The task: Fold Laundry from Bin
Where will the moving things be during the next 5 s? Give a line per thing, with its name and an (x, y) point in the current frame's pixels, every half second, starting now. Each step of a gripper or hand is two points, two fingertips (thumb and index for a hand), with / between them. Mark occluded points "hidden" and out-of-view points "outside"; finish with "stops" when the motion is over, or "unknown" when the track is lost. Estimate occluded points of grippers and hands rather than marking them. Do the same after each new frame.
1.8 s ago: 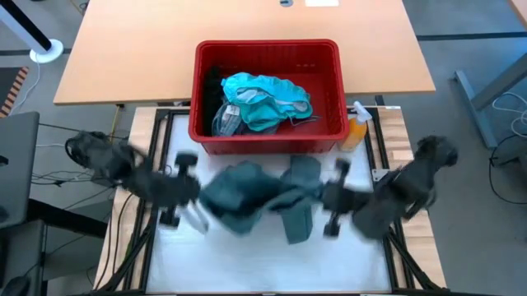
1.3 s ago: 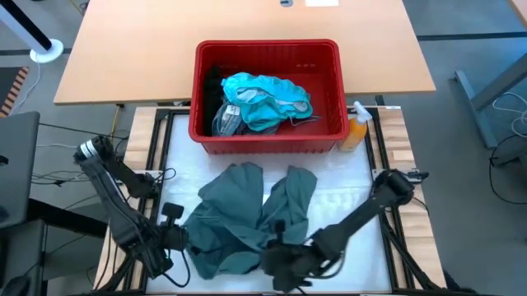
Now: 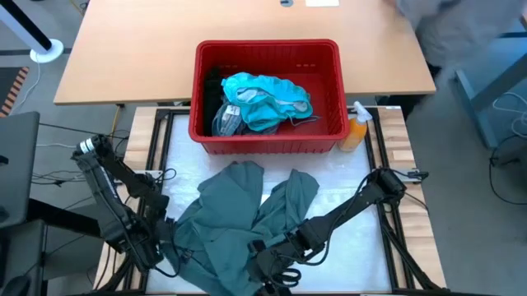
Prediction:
robot's left gripper: (163, 219)/(160, 230) (209, 237)/(206, 248) (220, 244)/(218, 254) (208, 264)/(206, 273) stops
robot's right gripper: (255, 294)/(249, 281) (272, 260)/(268, 246) (285, 209)/(286, 200) (294, 180)/(299, 175) (286, 184)/(292, 179) (289, 177)/(289, 177) (289, 176)/(294, 172) (278, 186)/(289, 179) (281, 187)/(282, 187) (299, 162)/(299, 162) (312, 212)/(313, 212)

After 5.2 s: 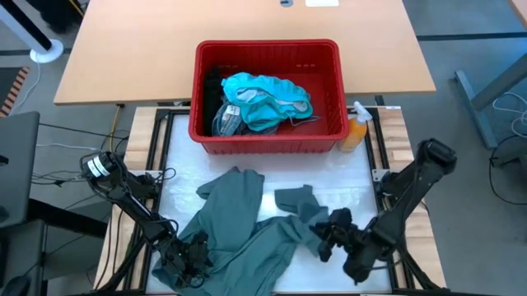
dark green trousers: (239, 239) (239, 239) (239, 240) (239, 240) (239, 240) (237, 240) (241, 233) (248, 225) stops
human hand: outside outside outside outside outside outside outside outside (23, 45)/(17, 53) (24, 95)/(18, 102) outside
robot's left gripper: (210, 264)/(207, 273) (206, 265)/(204, 274) (205, 266)/(203, 275) (205, 266)/(203, 275) (205, 266)/(203, 275) (199, 269)/(196, 278) (193, 265)/(191, 274) (193, 264)/(191, 273) (193, 264)/(190, 274) (190, 264)/(187, 273) (196, 256)/(192, 265)
robot's right gripper: (308, 226)/(310, 223) (323, 238)/(329, 232) (338, 238)/(343, 232) (294, 195)/(299, 189) (284, 202)/(289, 193) (324, 162)/(325, 162) (353, 125)/(353, 125) (387, 100)/(387, 100) (383, 111)/(386, 111) (360, 117)/(371, 114) (278, 197)/(281, 185)

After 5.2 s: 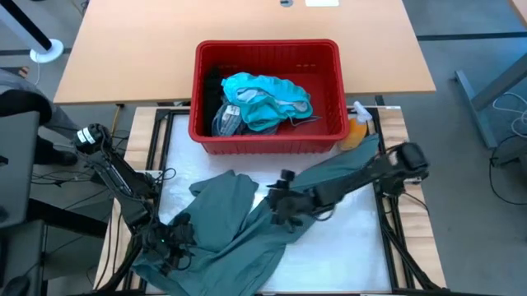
white and black tower fan: (25, 26) (25, 26) (25, 26) (25, 26) (25, 26) (25, 26) (25, 26) (43, 22) (63, 18) (76, 15) (77, 13)
human hand: outside outside (24, 110)/(19, 114) outside outside (16, 93)/(12, 104) outside outside outside outside outside
robot's left gripper: (196, 246)/(193, 256) (195, 246)/(193, 256) (214, 223)/(214, 233) (229, 196)/(231, 206) (227, 186)/(231, 195) (223, 198)/(225, 209) (229, 184)/(233, 194) (232, 194)/(233, 195) (215, 195)/(215, 195) (204, 218)/(204, 218) (203, 221)/(203, 221)
robot's right gripper: (264, 194)/(266, 184) (249, 190)/(249, 180) (242, 185)/(242, 184) (231, 190)/(231, 189) (230, 190)/(230, 190) (233, 188)/(233, 187) (232, 189)/(232, 188) (230, 190)/(230, 189) (250, 196)/(252, 187) (238, 202)/(239, 192) (238, 191)/(239, 188)

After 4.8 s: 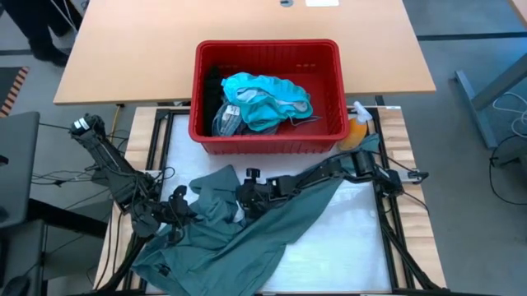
white and black tower fan: (77, 13) (77, 13) (78, 13) (79, 13) (79, 16) hidden hidden hidden hidden hidden (429, 23)
robot's left gripper: (203, 220)/(203, 220) (202, 222)/(202, 222) (206, 218)/(206, 218) (213, 229)/(213, 229) (214, 231)/(214, 231) (213, 232)/(213, 232) (213, 232)/(213, 232) (217, 229)/(217, 229) (224, 218)/(224, 218) (227, 217)/(227, 217) (225, 222)/(225, 222)
robot's right gripper: (238, 198)/(239, 188) (253, 179)/(253, 179) (306, 155)/(306, 154) (313, 205)/(314, 204) (318, 199)/(322, 194) (281, 192)/(288, 185) (283, 183)/(283, 182) (324, 154)/(324, 154) (328, 158)/(328, 158) (330, 195)/(332, 193) (349, 226)/(358, 215)

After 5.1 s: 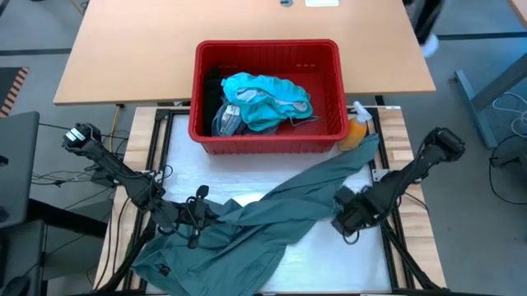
dark green trousers: (249, 230) (249, 230) (249, 230) (249, 230) (251, 227) (252, 223) (252, 222) (251, 222) (250, 221) stops
white and black tower fan: (429, 23) (478, 69) (497, 191) (509, 284) hidden hidden hidden hidden hidden hidden hidden
robot's left gripper: (225, 222)/(225, 222) (225, 224)/(225, 224) (224, 224)/(224, 224) (224, 224)/(224, 224) (228, 213)/(228, 213) (233, 190)/(233, 190) (235, 212)/(234, 213) (231, 222)/(228, 233) (210, 203)/(212, 212) (209, 184)/(213, 193) (218, 166)/(221, 176)
robot's right gripper: (341, 216)/(351, 206) (328, 190)/(340, 183) (326, 194)/(334, 188) (333, 188)/(334, 188) (336, 149)/(336, 149) (343, 131)/(343, 131) (351, 122)/(351, 121) (354, 120)/(354, 119) (344, 138)/(344, 137) (339, 143)/(340, 143) (348, 134)/(349, 133)

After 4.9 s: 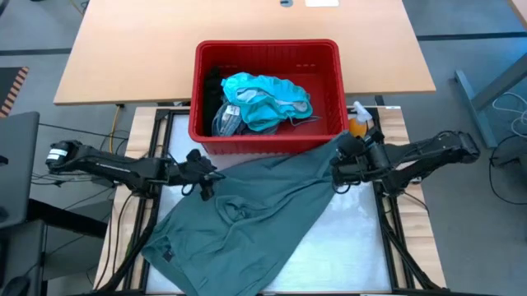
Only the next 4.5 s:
dark green trousers: (252, 218) (252, 219) (255, 215) (258, 210) stops
robot's left gripper: (218, 169)/(221, 178) (216, 194)/(217, 204) (225, 189)/(228, 198) (233, 175)/(234, 185) (208, 195)/(208, 205) (205, 185)/(207, 194) (210, 181)/(212, 190) (212, 176)/(213, 186) (205, 175)/(207, 184) (209, 169)/(212, 178)
robot's right gripper: (347, 134)/(347, 134) (346, 141)/(347, 140) (342, 134)/(350, 128) (292, 173)/(295, 165) (232, 238)/(233, 230) (220, 261)/(220, 254) (242, 282)/(241, 275) (217, 260)/(217, 254) (215, 256)/(215, 250) (230, 277)/(228, 271)

